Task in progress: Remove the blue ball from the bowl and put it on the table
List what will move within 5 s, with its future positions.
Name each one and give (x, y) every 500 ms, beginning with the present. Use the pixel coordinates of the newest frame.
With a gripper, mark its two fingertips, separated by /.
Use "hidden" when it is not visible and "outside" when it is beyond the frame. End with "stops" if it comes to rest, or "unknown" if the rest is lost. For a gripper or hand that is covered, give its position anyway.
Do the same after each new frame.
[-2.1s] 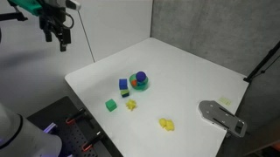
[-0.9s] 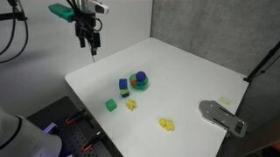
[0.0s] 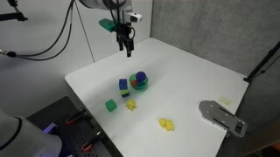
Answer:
gripper: (129, 57)/(122, 51) (131, 56)/(124, 51) (134, 59)/(128, 54) (142, 63)/(134, 58) (144, 68)/(137, 62) (142, 73)/(136, 68) (143, 74)/(138, 70) (144, 71)/(139, 67) (144, 76)/(139, 72) (143, 78)/(138, 74) (143, 80)/(138, 76)

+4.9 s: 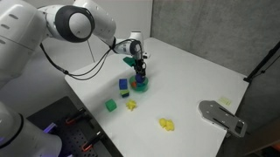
blue ball: (140, 78) (141, 75) (141, 68) (143, 74) (148, 92) (145, 100) (142, 108) stops
gripper: (142, 80)/(138, 76) (144, 77)/(140, 73) (144, 70)/(140, 67) (145, 76)/(141, 72) (150, 95)/(147, 90) (151, 99)/(147, 92) (147, 91)/(142, 85) (145, 76)/(138, 71) (141, 62)/(133, 58) (133, 56)/(124, 51) (123, 47)/(115, 41)

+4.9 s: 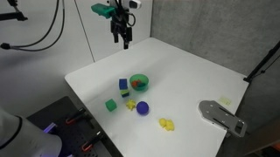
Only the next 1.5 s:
gripper: (125, 49)/(117, 44) (118, 47)/(110, 40) (114, 54)/(104, 49) (121, 56)/(109, 51)

